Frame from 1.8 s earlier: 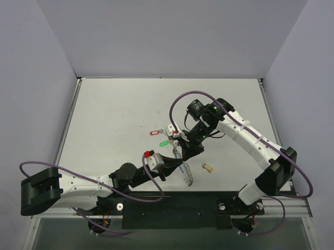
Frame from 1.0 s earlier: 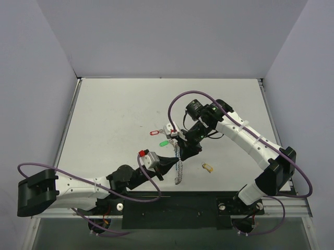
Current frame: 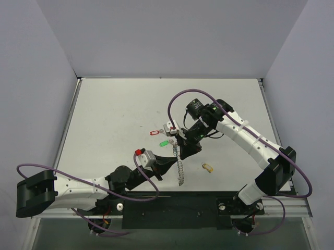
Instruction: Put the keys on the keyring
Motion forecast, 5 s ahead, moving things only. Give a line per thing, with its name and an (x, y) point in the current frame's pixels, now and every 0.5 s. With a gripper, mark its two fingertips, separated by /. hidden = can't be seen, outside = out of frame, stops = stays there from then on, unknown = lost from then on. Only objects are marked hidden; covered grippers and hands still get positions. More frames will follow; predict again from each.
metal keyring with blue handle: (178, 165) (178, 165) (177, 166) (177, 165) (177, 165) (177, 166) (172, 165) (168, 162) (168, 159) (168, 159) (169, 154)
robot's left gripper: (177, 158)/(177, 158) (174, 158)/(175, 160) (170, 155)/(174, 162) (172, 151)/(177, 159) (175, 154)/(177, 157) (178, 156)/(178, 157) (176, 155)/(176, 155) (166, 151)/(166, 151) (167, 151)/(167, 151) (167, 151)/(167, 151) (168, 143)/(168, 143)
robot's right gripper: (181, 159)/(181, 158) (181, 160)/(180, 158) (181, 160)/(181, 158) (181, 161)/(180, 159) (181, 160)/(180, 159) (181, 160)/(180, 159) (180, 159)/(180, 156) (177, 152)/(176, 146) (170, 151)/(170, 148) (169, 150)/(169, 147) (178, 157)/(176, 152)

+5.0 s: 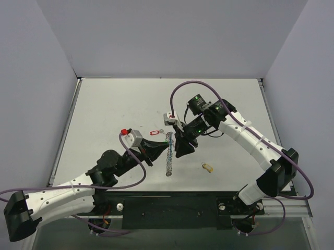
metal keyring with blue handle: (170, 153) (165, 164) (167, 166) (171, 165) (171, 165) (170, 166) (170, 165) (169, 165) (169, 160) stops
robot's left gripper: (168, 144)/(168, 144) (167, 156)/(167, 156) (169, 159)/(169, 159) (173, 156)/(173, 156) (172, 155)/(172, 155) (171, 154)/(171, 154) (171, 155)/(171, 155) (169, 153)/(171, 156) (165, 151)/(169, 155) (161, 151)/(164, 154) (164, 150)/(165, 151)
robot's right gripper: (176, 157)/(175, 151) (187, 162)/(182, 152) (181, 160)/(178, 154) (175, 158)/(173, 153) (173, 157)/(172, 154) (173, 157)/(172, 154) (172, 156)/(172, 155) (171, 155)/(171, 154) (171, 153)/(171, 152) stops

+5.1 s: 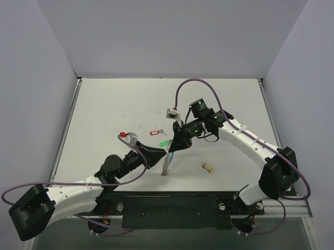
metal keyring with blue handle: (168, 158) (168, 159) (168, 159) (170, 159) (170, 161) (171, 162) (171, 162) (170, 162) (165, 158) (163, 153) (165, 157)
robot's left gripper: (164, 150)/(166, 152) (166, 152)/(167, 153) (167, 153)/(168, 153) (168, 153)/(168, 153) (167, 154)/(167, 154) (168, 153)/(168, 153) (168, 154)/(168, 154) (169, 153)/(169, 153) (157, 147)/(161, 151) (160, 148)/(161, 150) (163, 150)/(164, 152)

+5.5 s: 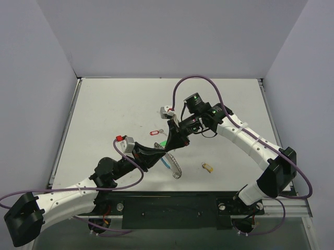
robot's left gripper: (164, 151)/(165, 152) (165, 152)/(165, 152) (167, 152)/(167, 152) (166, 156)/(166, 156) (157, 152)/(160, 156) (160, 156)/(161, 157) (166, 161)/(167, 163) (166, 159)/(167, 161) (165, 159)/(166, 160) (166, 158)/(166, 159) (165, 155)/(166, 157)
robot's right gripper: (165, 151)/(164, 149) (165, 151)/(165, 150) (167, 153)/(167, 151) (168, 157)/(167, 155) stops

